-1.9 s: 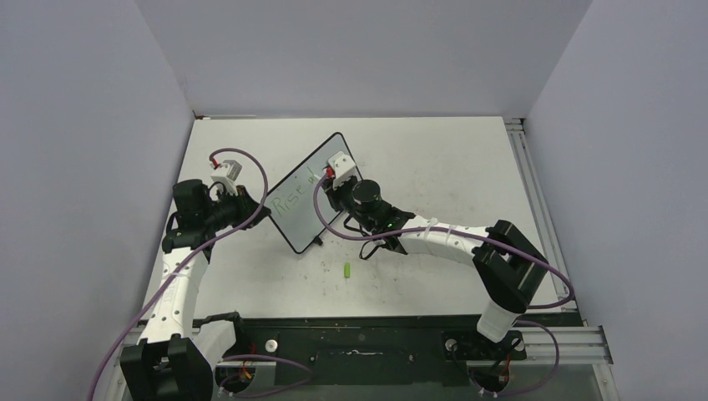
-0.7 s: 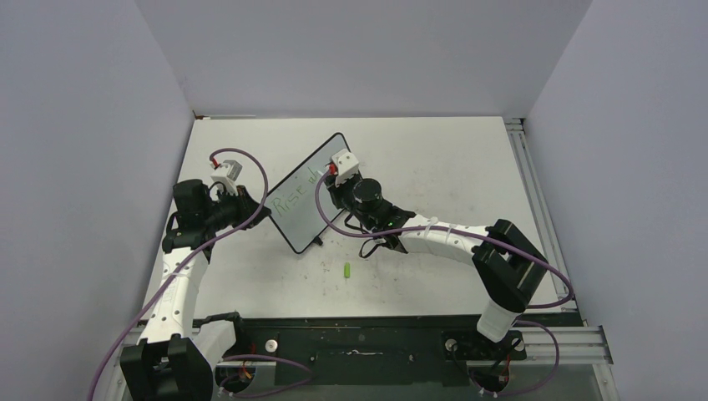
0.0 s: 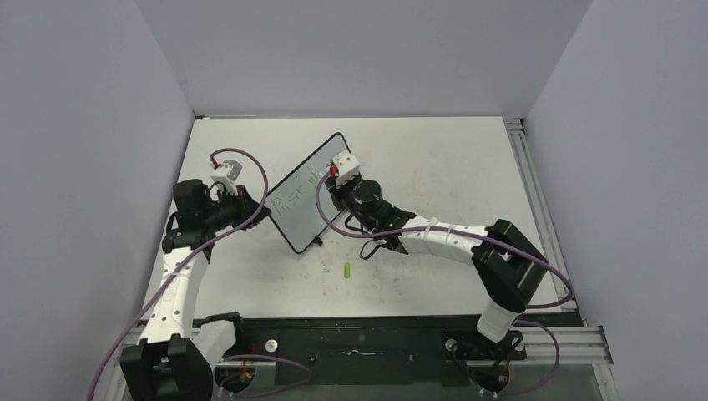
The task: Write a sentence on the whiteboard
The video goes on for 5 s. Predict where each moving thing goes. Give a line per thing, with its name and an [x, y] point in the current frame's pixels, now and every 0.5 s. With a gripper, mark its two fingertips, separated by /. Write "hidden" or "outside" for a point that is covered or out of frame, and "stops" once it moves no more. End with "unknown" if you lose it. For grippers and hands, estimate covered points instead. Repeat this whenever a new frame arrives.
white marker with green tip: [325, 178] [322, 182] [323, 183] [330, 180] [341, 173] [336, 171] [333, 174] stops
robot's right gripper: [327, 182]/[331, 178] [324, 184]/[328, 181] [324, 186]/[329, 183] [335, 179]/[340, 176] [340, 173]/[344, 170] [334, 173]/[338, 170] stops

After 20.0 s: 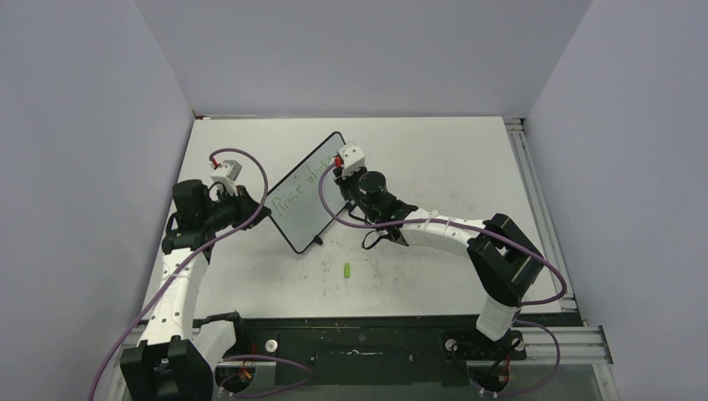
white marker with green tip: [334, 171] [335, 171] [336, 166] [336, 165] [348, 164] [359, 169] [332, 199] [316, 221] [308, 232] stops
robot's right gripper: [336, 172]/[341, 169] [338, 170]/[343, 167] [341, 165]/[345, 163] [341, 165]/[346, 162] [349, 161]/[354, 159] [358, 167]/[363, 165] [332, 198]/[337, 194] [318, 217]/[322, 213] [304, 240]/[308, 235] [302, 233]/[306, 229] [301, 234]/[305, 230]

